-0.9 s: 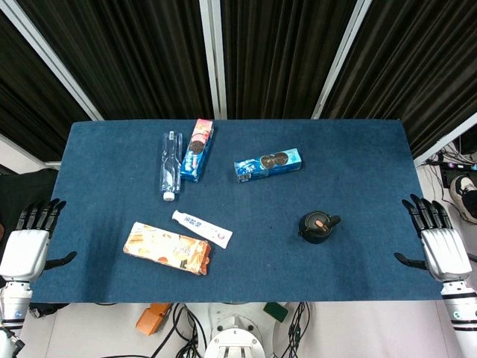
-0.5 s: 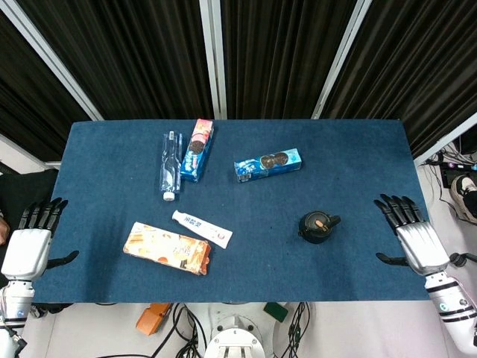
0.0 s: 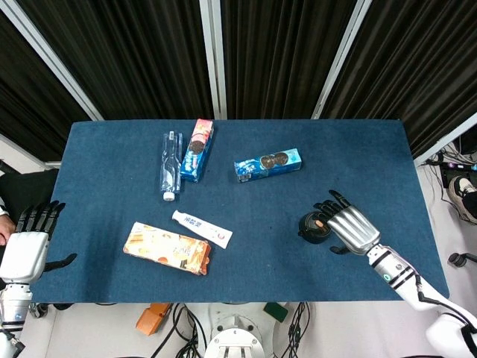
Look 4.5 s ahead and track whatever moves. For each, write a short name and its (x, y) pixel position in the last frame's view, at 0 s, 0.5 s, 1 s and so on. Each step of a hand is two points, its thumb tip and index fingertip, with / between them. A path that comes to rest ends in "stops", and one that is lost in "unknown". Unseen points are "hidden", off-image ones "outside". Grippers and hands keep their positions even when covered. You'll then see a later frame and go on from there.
small black teapot: (317, 227) (317, 227) (317, 227) (317, 227) (317, 228) (319, 226) (320, 224) (319, 221) (315, 216) (310, 212)
right robot hand: (330, 248)/(313, 213) (327, 245)/(315, 222) (332, 247)/(319, 225) (333, 252)/(326, 233) (327, 252)/(323, 234) (314, 244)/(322, 229) (308, 232)/(323, 227) (307, 222)/(322, 224) (302, 215)/(318, 219) (297, 213)/(313, 216)

